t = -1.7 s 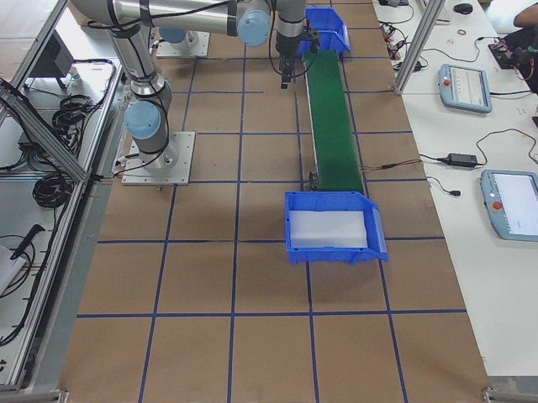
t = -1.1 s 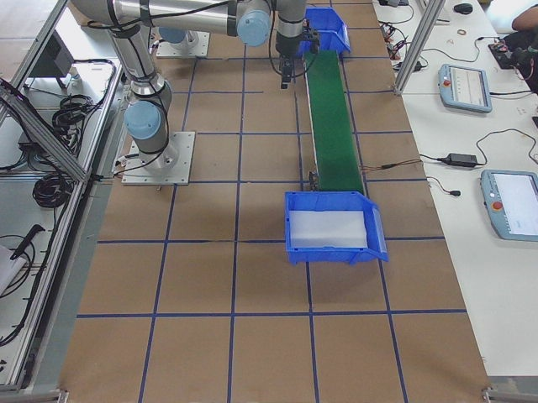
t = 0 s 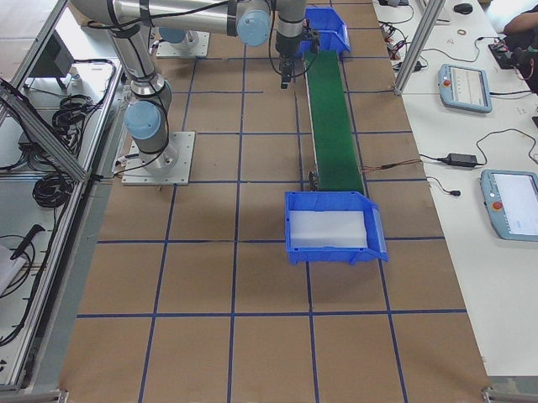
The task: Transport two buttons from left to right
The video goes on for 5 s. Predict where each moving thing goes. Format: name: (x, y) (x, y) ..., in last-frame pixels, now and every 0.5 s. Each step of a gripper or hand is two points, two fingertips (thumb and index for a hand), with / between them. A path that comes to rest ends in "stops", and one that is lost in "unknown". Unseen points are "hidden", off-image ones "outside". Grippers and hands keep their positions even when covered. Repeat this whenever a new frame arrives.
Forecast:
robot's left gripper: outside outside outside/(307, 8) (306, 3)/(309, 13) (308, 10)/(311, 20) (308, 16)/(311, 26) (305, 18)/(308, 29) (304, 22)/(306, 29) (309, 19)/(311, 23) (315, 12)/(317, 16) (321, 17)/(322, 21)

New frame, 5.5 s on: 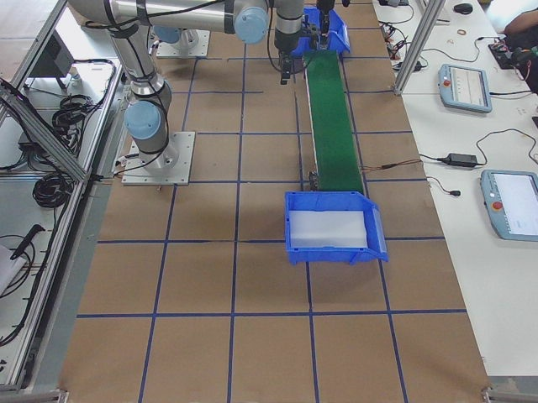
red push button: (324, 39) (323, 48) (323, 51) (323, 53) (323, 54) (323, 56) (324, 58) (324, 60) (324, 62) stops
robot's left gripper: (323, 32)/(324, 37) (322, 38)/(323, 42) (321, 42)/(323, 46) (321, 38)/(325, 44) (321, 20)/(327, 29) (319, 6)/(325, 15) (320, 4)/(324, 14) (317, 12)/(321, 21) (315, 21)/(319, 30) (314, 23)/(318, 33) (316, 27)/(320, 35)

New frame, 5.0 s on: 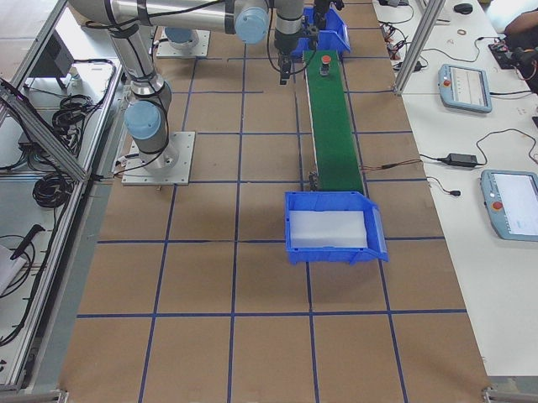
red push button: (325, 65) (326, 67) (326, 69) (326, 71) (326, 74) (326, 76) (327, 78) (327, 80) (327, 82) stops
robot's left gripper: (316, 27)/(320, 35) (316, 29)/(319, 37) (316, 32)/(318, 37) (318, 29)/(319, 33) (315, 19)/(316, 23) (309, 9)/(310, 13) (302, 2)/(303, 7) outside outside outside outside

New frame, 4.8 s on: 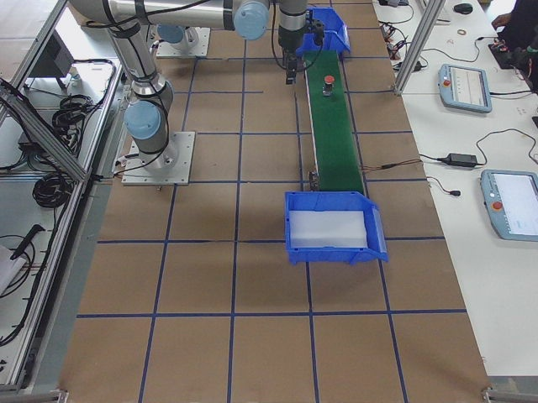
red push button: (328, 86) (329, 88) (329, 90) (329, 92) (330, 95) (330, 97) (330, 100) (330, 102) (331, 104) (331, 106) (331, 108)
person's hand: (497, 26)/(492, 24) outside outside outside (478, 18)/(470, 15) stops
robot's left gripper: outside outside outside/(311, 3) (311, 13)/(311, 17) (307, 28)/(307, 32) (312, 34)/(312, 39) (313, 45)/(313, 49) (316, 50)/(316, 54) (317, 53)/(317, 57) (317, 44)/(318, 54) (305, 19)/(306, 30)
robot's right gripper: (286, 65)/(289, 83) (285, 66)/(288, 84) (284, 67)/(287, 84) (284, 67)/(287, 84) (291, 64)/(294, 81) (309, 65)/(313, 82) (319, 74)/(322, 90) (324, 85)/(326, 101) (328, 91)/(330, 107) (335, 92)/(338, 107) (336, 99)/(339, 112)

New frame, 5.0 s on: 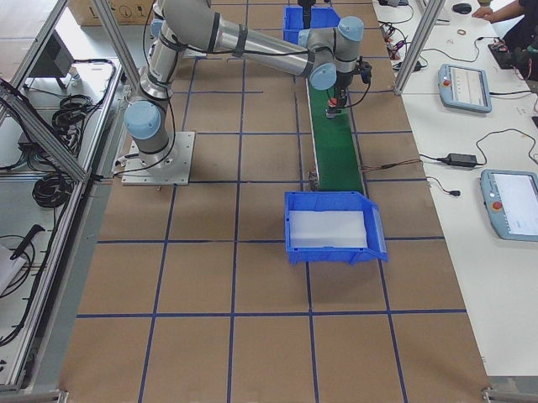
red push button: (331, 108) (330, 109) (330, 111) (331, 144) (333, 188) (331, 215) (325, 222) (319, 228) stops
person's hand: (479, 18)/(472, 15) (491, 23)/(485, 20) (504, 28)/(498, 25) outside outside outside outside outside outside outside outside
robot's left gripper: (307, 21)/(307, 32) outside/(281, 3) outside outside outside outside outside outside outside outside outside
robot's right gripper: (336, 98)/(339, 111) (335, 109)/(336, 116) (335, 104)/(336, 111) (331, 138)/(334, 146) (338, 185)/(343, 194) (337, 218)/(342, 227) (327, 222)/(331, 231) (323, 225)/(328, 234) (324, 215)/(335, 235) (326, 186)/(339, 207) (317, 141)/(326, 161)

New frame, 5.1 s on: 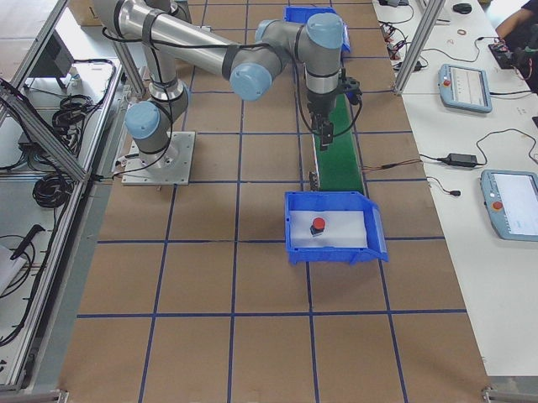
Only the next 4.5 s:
yellow push button: hidden hidden hidden (325, 89) (325, 92) (325, 94) (326, 96) (326, 99) (326, 101) (326, 104)
robot's right gripper: (317, 132)/(324, 151) (311, 90)/(314, 107) (302, 57)/(304, 73) (299, 54)/(302, 70) (299, 55)/(301, 71) (301, 58)/(304, 74) (317, 70)/(318, 86) (328, 84)/(328, 100) (333, 90)/(332, 106) (336, 94)/(333, 110)

